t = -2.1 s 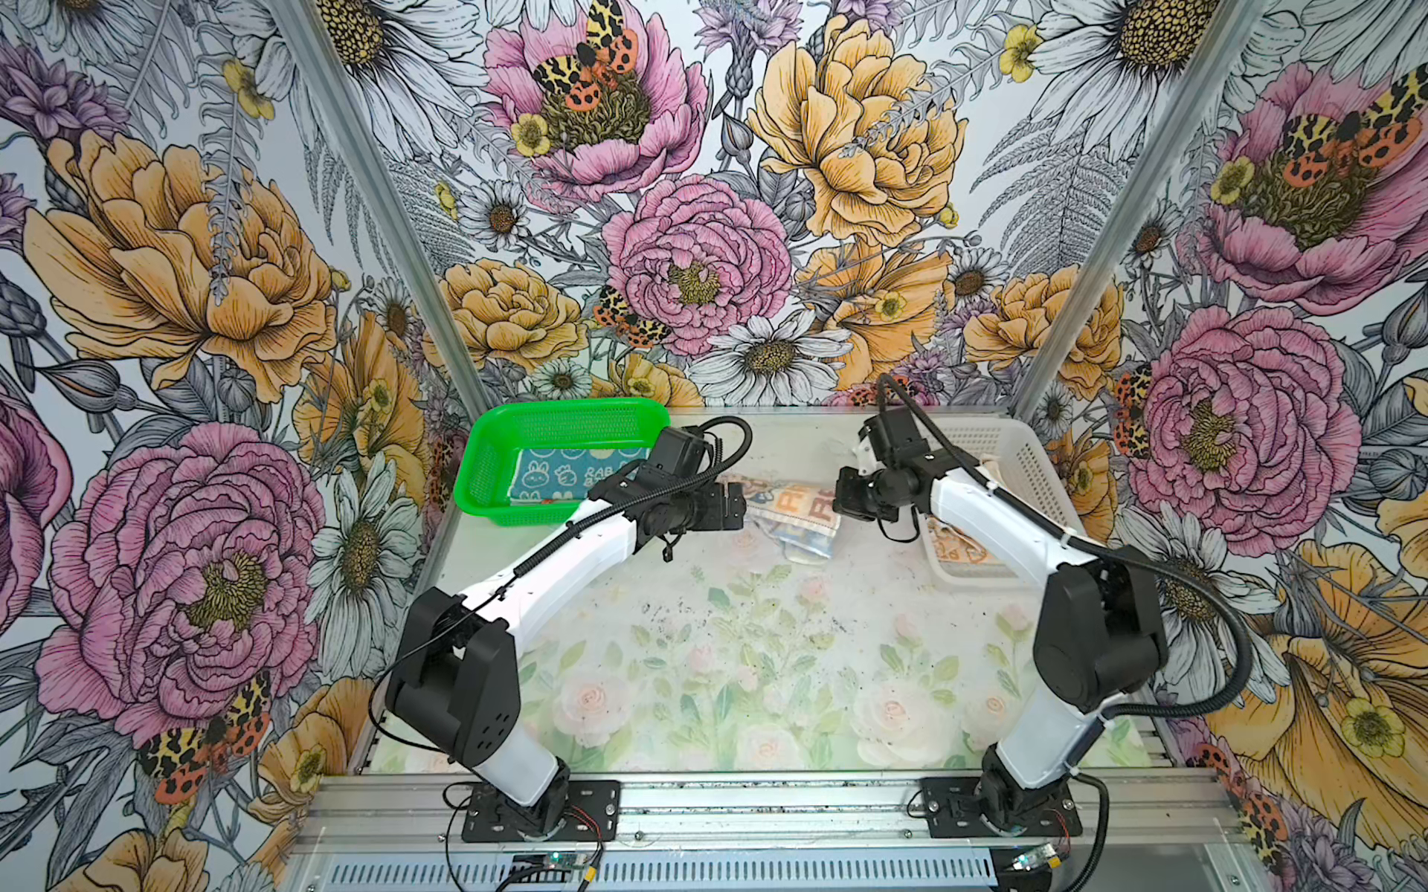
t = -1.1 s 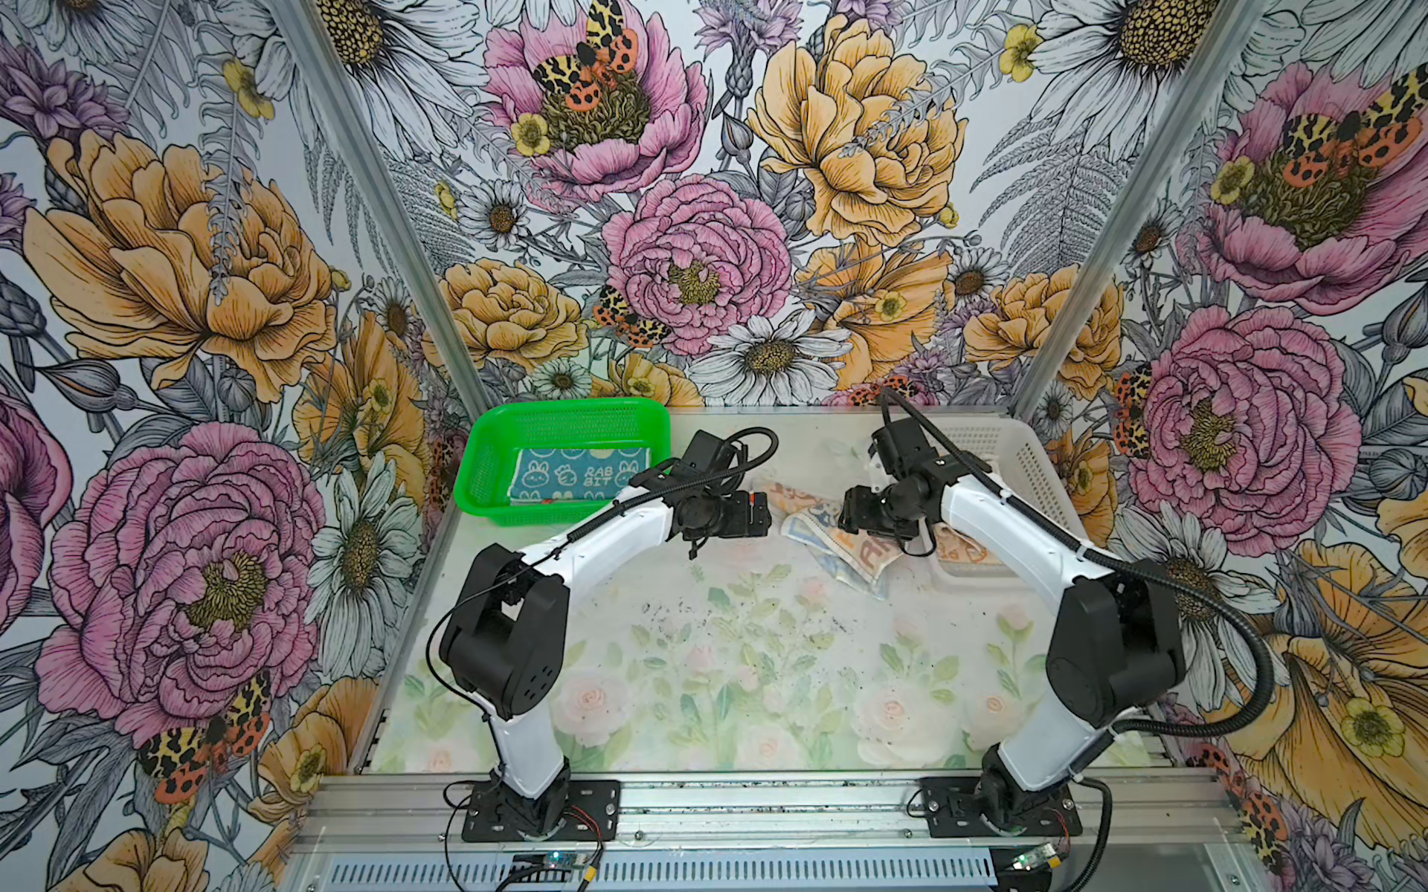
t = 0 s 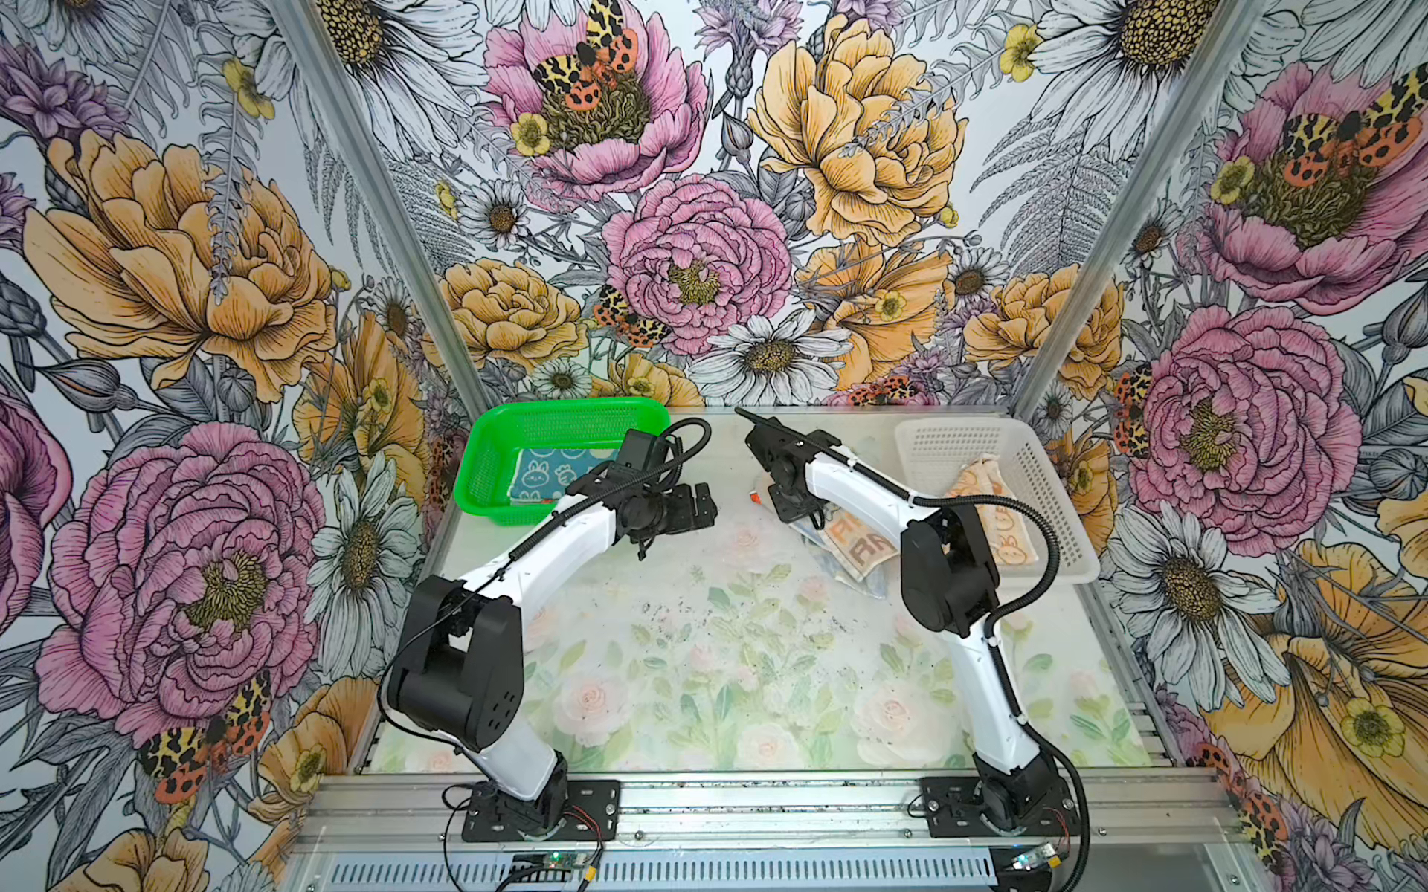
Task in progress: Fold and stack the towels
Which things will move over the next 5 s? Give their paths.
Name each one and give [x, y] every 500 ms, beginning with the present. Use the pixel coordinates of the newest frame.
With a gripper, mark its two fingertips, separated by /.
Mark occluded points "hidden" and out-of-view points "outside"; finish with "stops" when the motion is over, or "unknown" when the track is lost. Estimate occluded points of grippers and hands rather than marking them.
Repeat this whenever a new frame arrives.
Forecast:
striped RABBIT towel: [835, 537] [781, 505] [758, 509] [749, 512] stops
left gripper: [716, 522]/[707, 486] [696, 513]/[685, 479] [679, 511]/[667, 479] [711, 544]/[702, 511] [743, 582]/[742, 549] [736, 583]/[739, 554] [725, 577]/[728, 549] [715, 570]/[716, 541] [720, 567]/[720, 542] [728, 564]/[730, 545] [729, 562]/[732, 552]
right gripper: [781, 517]/[772, 495] [764, 489]/[757, 478] [758, 559]/[750, 537] [777, 573]/[772, 535] [807, 561]/[807, 523] stops

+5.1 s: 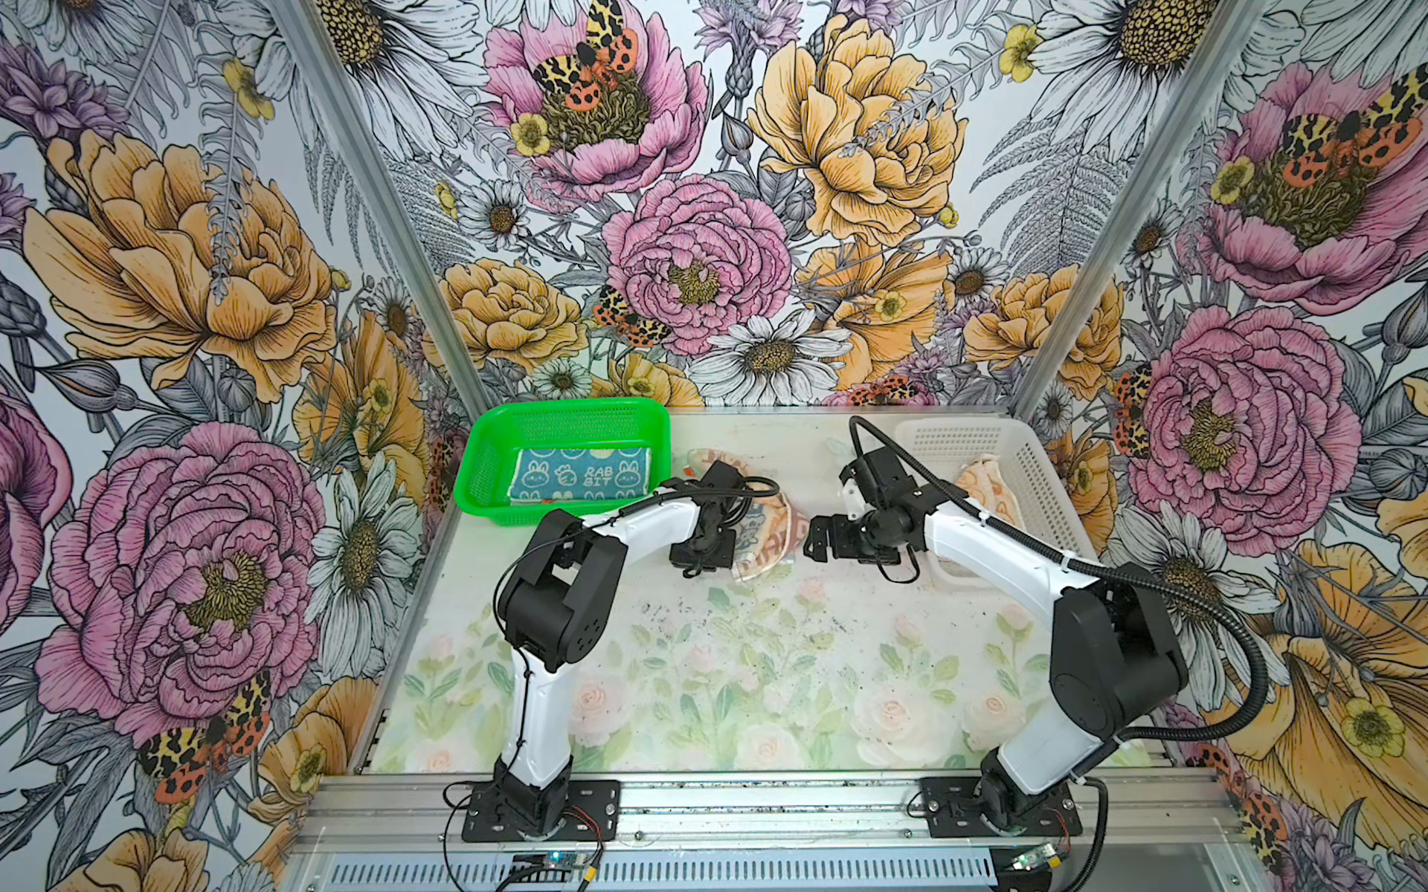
striped RABBIT towel: [747, 515] [734, 511] [705, 508] [708, 508] [729, 506] [763, 515] [760, 515] [759, 515] [758, 515] [757, 507] [763, 452]
left gripper: [730, 562]/[732, 553] [687, 482]/[687, 473] [672, 503]/[672, 494] [662, 510]/[662, 501] [670, 523]/[670, 514] [710, 545]/[710, 536] [712, 547]/[712, 538] [714, 549]/[714, 540] [714, 547]/[714, 538] [709, 520]/[709, 511] [695, 398]/[695, 389]
right gripper: [806, 557]/[812, 520] [770, 573]/[779, 540] [718, 575]/[716, 547] [725, 553]/[722, 537] [771, 530]/[769, 516] [816, 521]/[815, 495] [802, 566]/[800, 535] [800, 575]/[798, 551] [803, 568]/[801, 557] [804, 547]/[802, 538] [852, 391]/[852, 383]

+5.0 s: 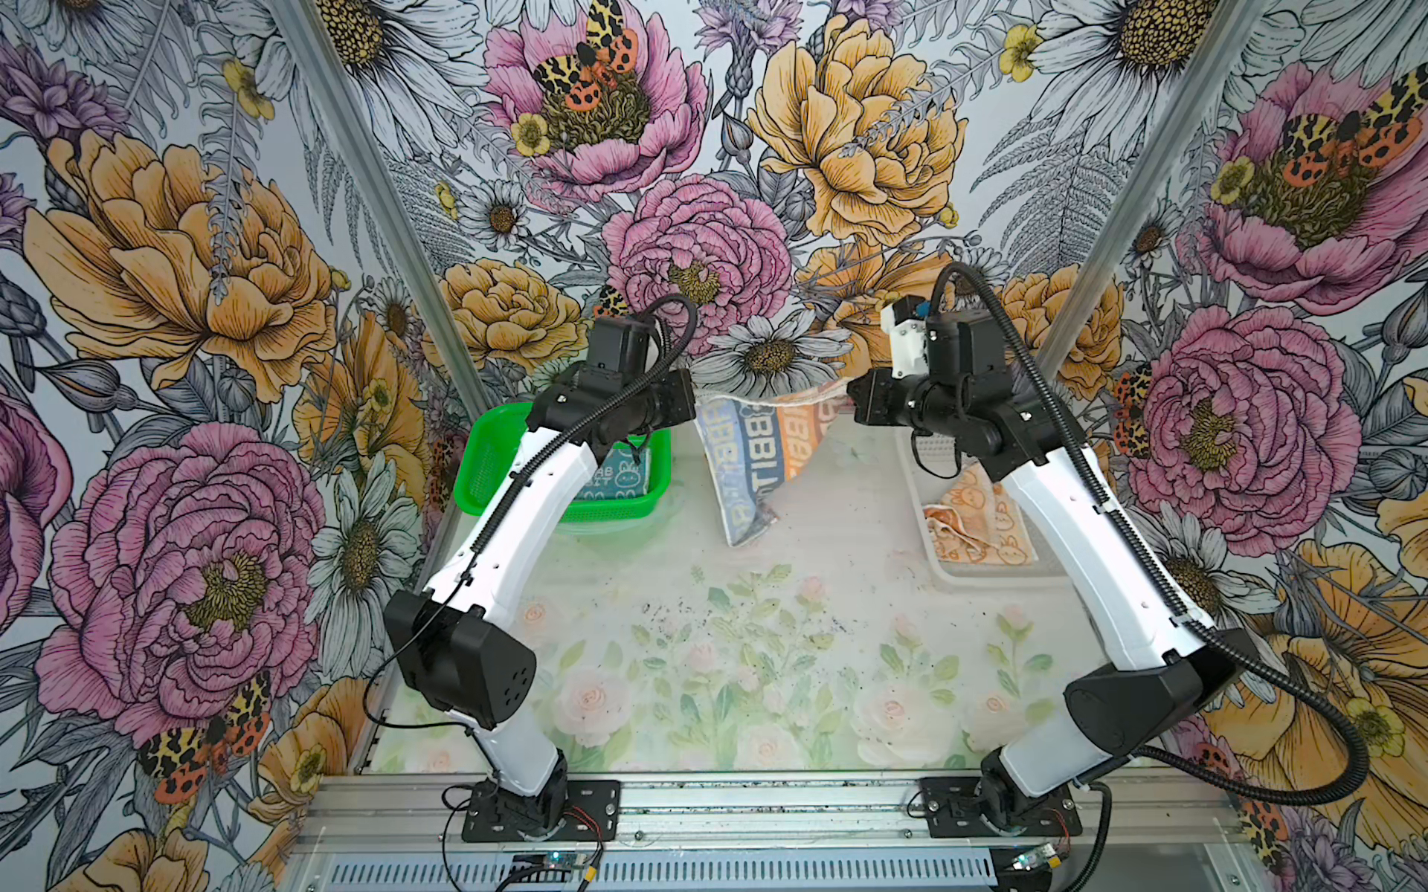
striped RABBIT towel: [761, 453] [790, 437] [778, 506] [774, 529] [774, 537] [774, 557] [774, 568] [775, 571] [777, 569] [777, 564] [768, 545]
left gripper: [696, 401]/[696, 392] [681, 350]/[681, 341] [686, 362]/[686, 354] [702, 413]/[702, 404] [706, 439]/[706, 430] [712, 482]/[712, 473] [708, 537]/[708, 528] [712, 575]/[712, 566] [721, 592]/[721, 583] [726, 592]/[726, 583] [727, 578]/[727, 569]
right gripper: [848, 392]/[848, 384] [904, 377]/[904, 368] [904, 380]/[904, 371] [863, 412]/[863, 404] [845, 437]/[846, 428] [846, 508]/[848, 499] [846, 564]/[848, 555] [845, 604]/[847, 595] [840, 613]/[842, 604] [827, 596]/[829, 587] [811, 560]/[814, 552]

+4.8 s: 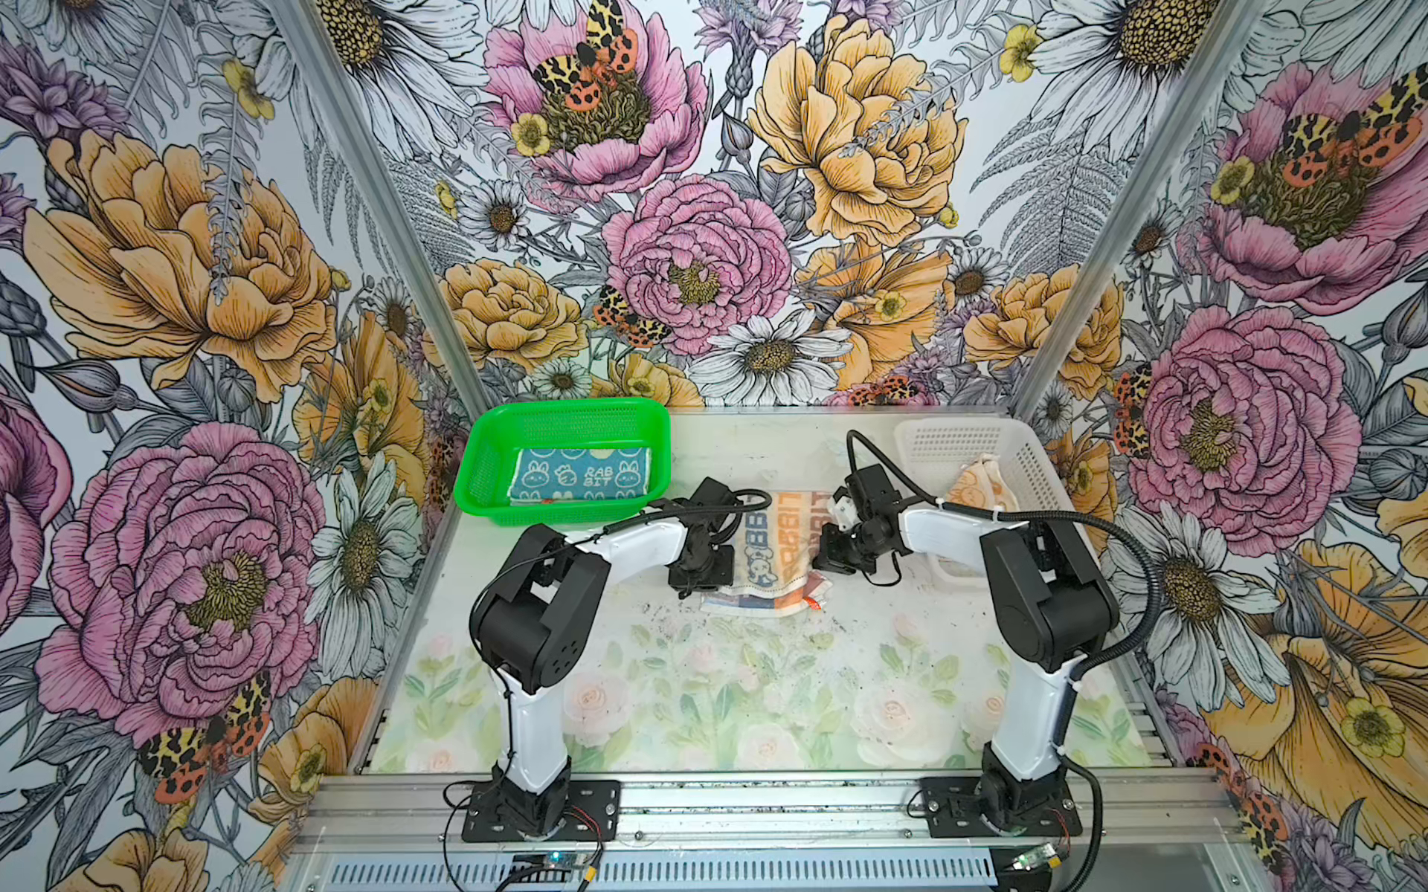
striped RABBIT towel: [770, 551] [765, 533] [761, 531] [759, 531] [764, 533] [772, 535] [773, 515] [770, 472] [799, 462] [804, 500] [783, 500]
left gripper: [730, 584]/[730, 575] [723, 566]/[723, 557] [714, 546]/[714, 537] [708, 556]/[708, 547] [718, 568]/[718, 559] [726, 557]/[726, 548] [708, 467]/[708, 458] [693, 370]/[693, 361] [692, 367]/[692, 358] [699, 376]/[699, 367] [707, 408]/[707, 399]
right gripper: [812, 566]/[814, 557] [810, 549]/[812, 540] [826, 529]/[828, 520] [816, 562]/[817, 553] [814, 579]/[814, 570] [834, 571]/[834, 562] [836, 466]/[837, 457] [855, 385]/[855, 376] [933, 397]/[935, 388] [914, 399]/[917, 391] [852, 406]/[855, 397]

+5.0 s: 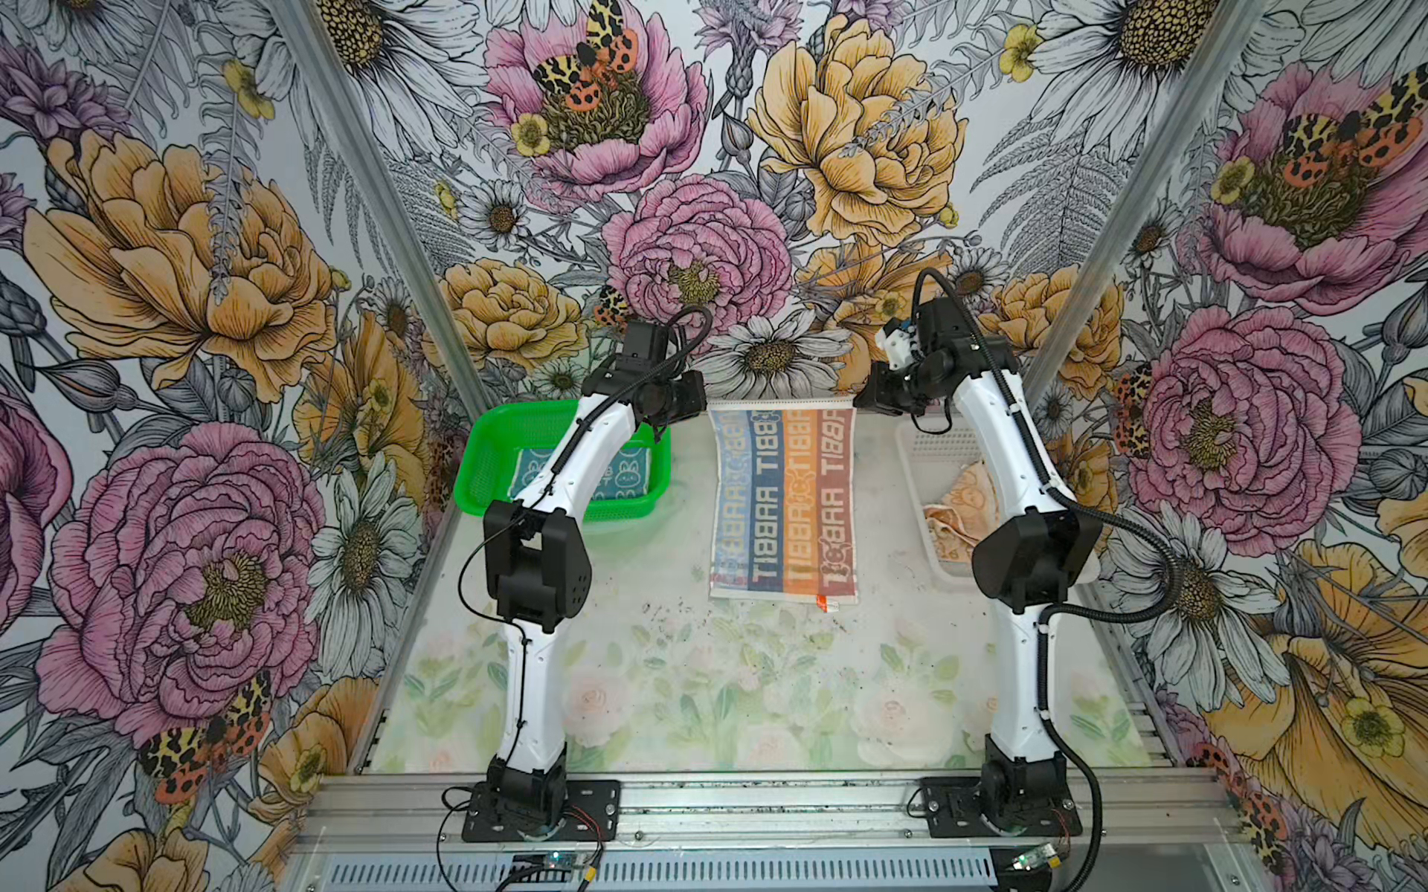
striped RABBIT towel: [783, 500] [783, 527] [783, 534] [783, 538] [783, 542] [783, 542] [783, 542] [783, 542] [783, 543] [784, 550] [785, 555]
left gripper: [707, 408]/[707, 399] [711, 516]/[711, 507] [710, 549]/[710, 541] [715, 575]/[715, 567] [719, 595]/[719, 584] [726, 571]/[724, 544] [747, 445]/[730, 418] [758, 473]/[741, 445] [763, 495]/[749, 466] stops
right gripper: [852, 406]/[855, 397] [854, 518]/[857, 509] [854, 553]/[856, 544] [858, 575]/[860, 566] [853, 592]/[857, 579] [841, 566]/[858, 531] [808, 459]/[834, 430] [796, 468]/[823, 439] [790, 476]/[817, 448] [795, 485]/[818, 456] [804, 482]/[821, 451]

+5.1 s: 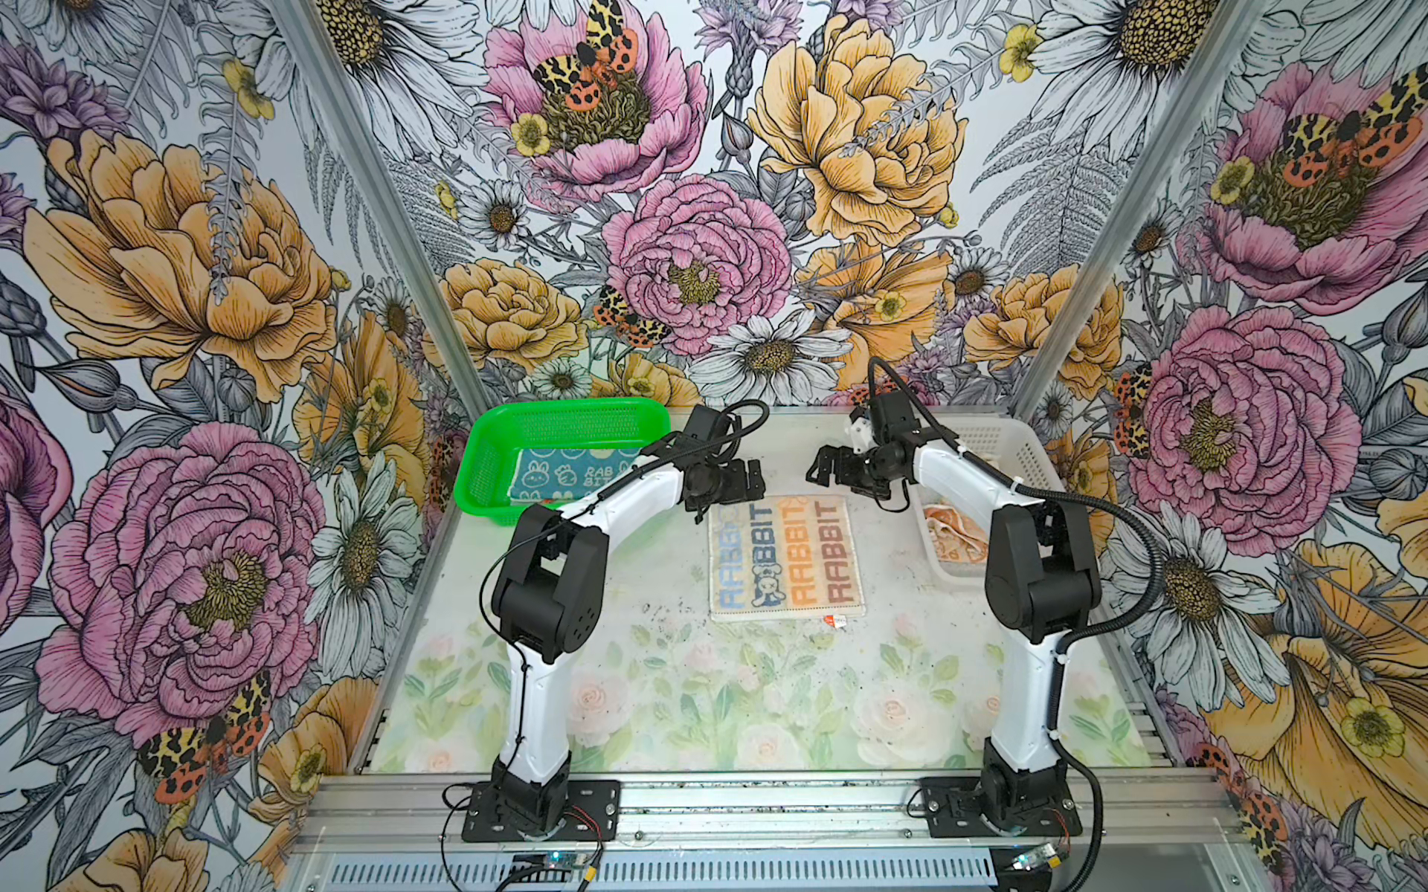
left gripper: [763, 495]/[759, 462] [760, 498]/[757, 465] [751, 508]/[750, 478] [739, 510]/[741, 486] [727, 508]/[729, 495] [723, 506]/[725, 497] [723, 505]/[725, 496] [723, 489]/[725, 480] [719, 501]/[721, 492] [714, 541]/[717, 532] [712, 561]/[715, 552]
right gripper: [806, 479]/[821, 448] [821, 495]/[829, 465] [831, 500]/[832, 473] [832, 500]/[832, 473] [832, 500]/[832, 473] [835, 500]/[835, 476] [837, 501]/[837, 490] [841, 491]/[841, 482] [845, 505]/[848, 496] [846, 554]/[848, 545] [847, 564]/[849, 555]

